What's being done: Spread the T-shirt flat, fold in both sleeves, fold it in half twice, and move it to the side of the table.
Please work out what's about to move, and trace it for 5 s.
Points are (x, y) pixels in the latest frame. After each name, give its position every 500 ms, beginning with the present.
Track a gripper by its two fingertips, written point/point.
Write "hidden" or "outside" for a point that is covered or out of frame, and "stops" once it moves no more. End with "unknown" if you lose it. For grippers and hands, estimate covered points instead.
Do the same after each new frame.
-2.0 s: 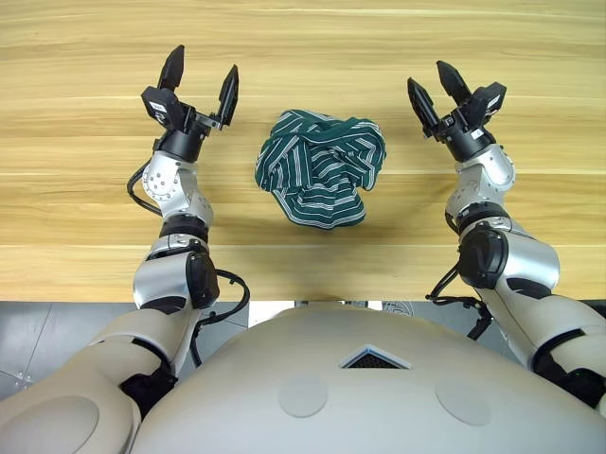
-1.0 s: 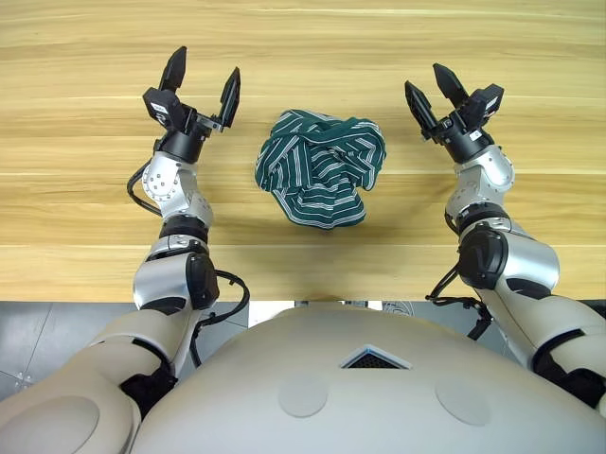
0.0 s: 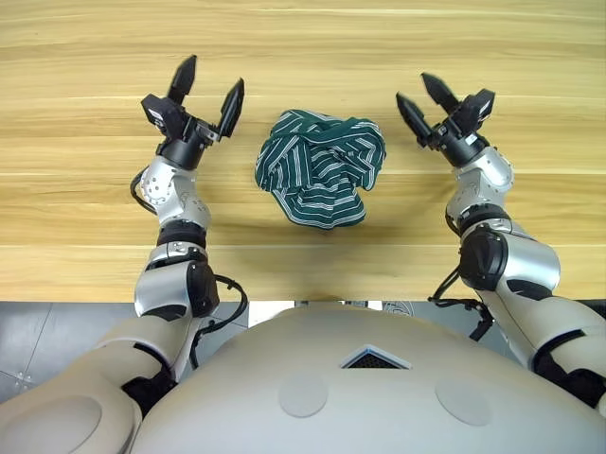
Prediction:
left gripper: (195, 55)/(242, 78) (204, 127)/(241, 152) (206, 128)/(243, 152) (207, 131)/(245, 155) (214, 133)/(251, 158) (227, 137)/(254, 156) (241, 143)/(257, 154) (255, 145)/(261, 150) (255, 140)/(260, 143) (222, 143)/(239, 154) (251, 161)/(266, 171)
right gripper: (397, 93)/(422, 73) (377, 155)/(384, 140) (399, 143)/(410, 132) (384, 153)/(396, 136) (372, 152)/(385, 137) (369, 148)/(379, 137) (367, 145)/(374, 137) (366, 140)/(371, 135) (370, 131)/(373, 127) (370, 131)/(374, 126) (365, 133)/(368, 129)

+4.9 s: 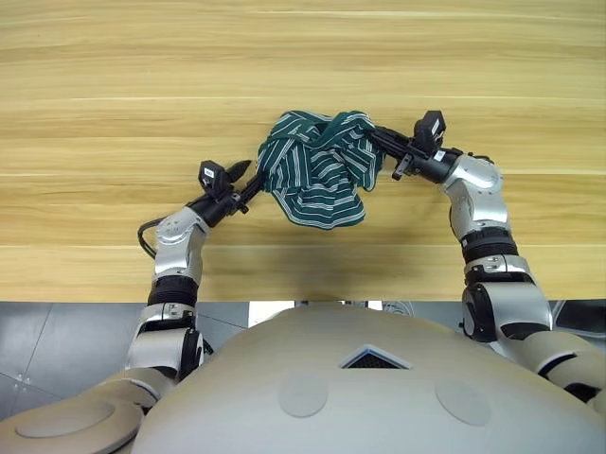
green striped T-shirt: (320, 166) (319, 110) (318, 55) (319, 12) (330, 18) (345, 69) (341, 156) (343, 158) (343, 159) (343, 158) (344, 166)
left gripper: (251, 161)/(266, 171) outside outside outside outside (278, 72)/(278, 77) (263, 228)/(263, 235) (268, 234)/(266, 253) (223, 176)/(248, 206) (289, 30)/(315, 72) (288, 68)/(310, 100)
right gripper: (365, 133)/(368, 129) outside outside outside outside (418, 85)/(418, 80) (424, 234)/(424, 227) (417, 252)/(416, 227) (415, 174)/(414, 149) (367, 203)/(367, 184) (372, 232)/(369, 210)

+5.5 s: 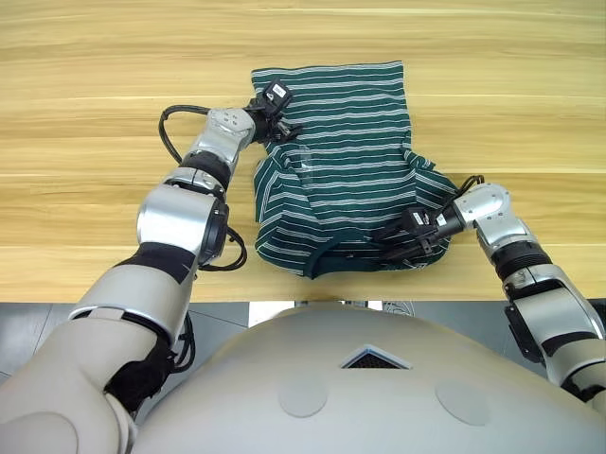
left gripper: (287, 106)/(304, 128) (208, 85)/(238, 101) (209, 134)/(234, 145) (239, 177)/(254, 185) (254, 185)/(261, 189) (259, 190)/(263, 192) (251, 190)/(255, 193) (246, 184)/(252, 187) (246, 166)/(257, 172) (246, 148)/(262, 157) (238, 158)/(252, 164)
right gripper: (377, 261)/(371, 237) (364, 222)/(364, 202) (357, 207)/(358, 189) (355, 207)/(357, 189) (354, 205)/(356, 187) (355, 202)/(356, 185) (355, 200)/(357, 182) (354, 198)/(356, 180) (349, 197)/(352, 179) (345, 196)/(348, 178) (342, 195)/(346, 177)

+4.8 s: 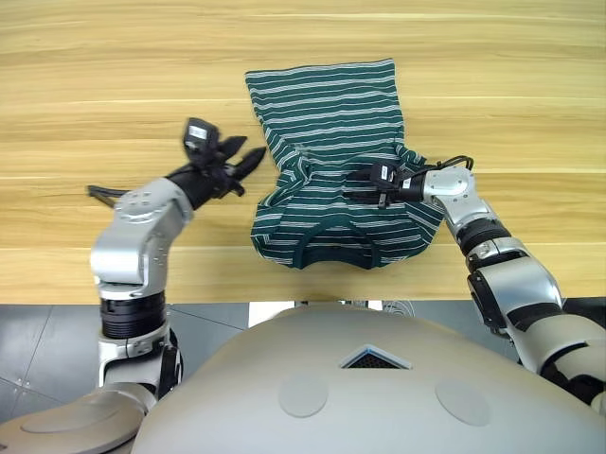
green striped T-shirt: (341, 166) (341, 166) (341, 166) (341, 166) (340, 166) (339, 166) (339, 164) (339, 163) (340, 164) (352, 170) (360, 169)
left gripper: (246, 137)/(265, 148) (230, 181)/(242, 186) (237, 189)/(256, 212) (260, 194)/(276, 220) (261, 193)/(271, 209) (262, 193)/(266, 198) (274, 201)/(276, 203) (290, 205)/(293, 207) (302, 197)/(309, 204) (300, 131)/(327, 153) (307, 77)/(340, 104)
right gripper: (342, 195)/(346, 177) (342, 196)/(346, 178) (344, 196)/(347, 178) (344, 196)/(347, 178) (343, 195)/(347, 177) (342, 195)/(346, 177) (340, 192)/(344, 174) (336, 189)/(340, 170) (337, 192)/(340, 173) (369, 193)/(373, 173) (428, 186)/(439, 169)

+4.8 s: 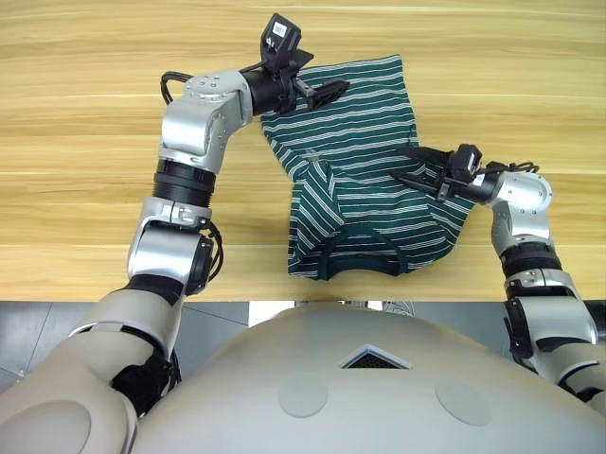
left gripper: (313, 56)/(349, 84) (296, 110)/(326, 133) (297, 107)/(327, 130) (297, 105)/(328, 127) (297, 104)/(329, 127) (298, 104)/(329, 127) (301, 105)/(331, 128) (304, 105)/(334, 129) (305, 105)/(334, 129) (285, 82)/(320, 111) (223, 58)/(266, 111)
right gripper: (389, 173)/(397, 150) (487, 206)/(503, 196) (472, 206)/(483, 198) (457, 206)/(462, 201) (467, 206)/(478, 200) (457, 191)/(462, 187) (431, 195)/(435, 192) (402, 205)/(406, 201) (379, 209)/(388, 202) (390, 208)/(399, 190) (442, 215)/(448, 189)

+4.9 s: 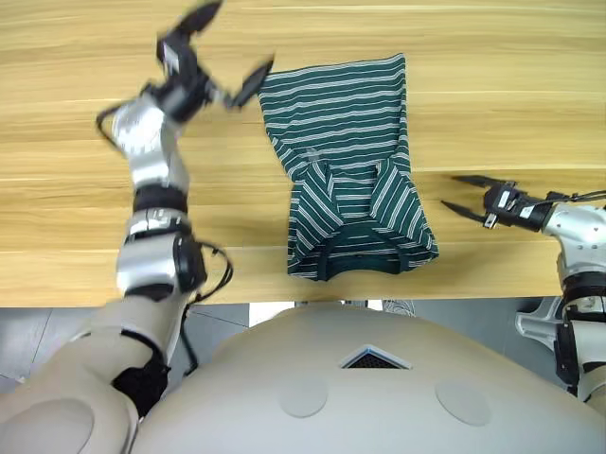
green striped T-shirt: (350, 167) (352, 171) (349, 170) (347, 170) (346, 172) (346, 172) (344, 188) (342, 182) (338, 145) stops
left gripper: (221, 2)/(274, 58) (236, 224)/(246, 271) (260, 220)/(260, 264) (284, 218)/(278, 260) (302, 233)/(297, 268) (312, 253)/(309, 271) (293, 260)/(292, 271) (284, 222)/(284, 228) (287, 118)/(287, 123) (274, 124)/(276, 128) (283, 117)/(288, 120)
right gripper: (441, 201)/(452, 177) (441, 255)/(434, 224) (426, 244)/(414, 207) (415, 241)/(401, 202) (399, 238)/(394, 222) (390, 236)/(389, 234) (404, 251)/(402, 245) (410, 221)/(408, 214) (404, 125)/(404, 119) (401, 124)/(401, 119) (389, 116)/(395, 113)

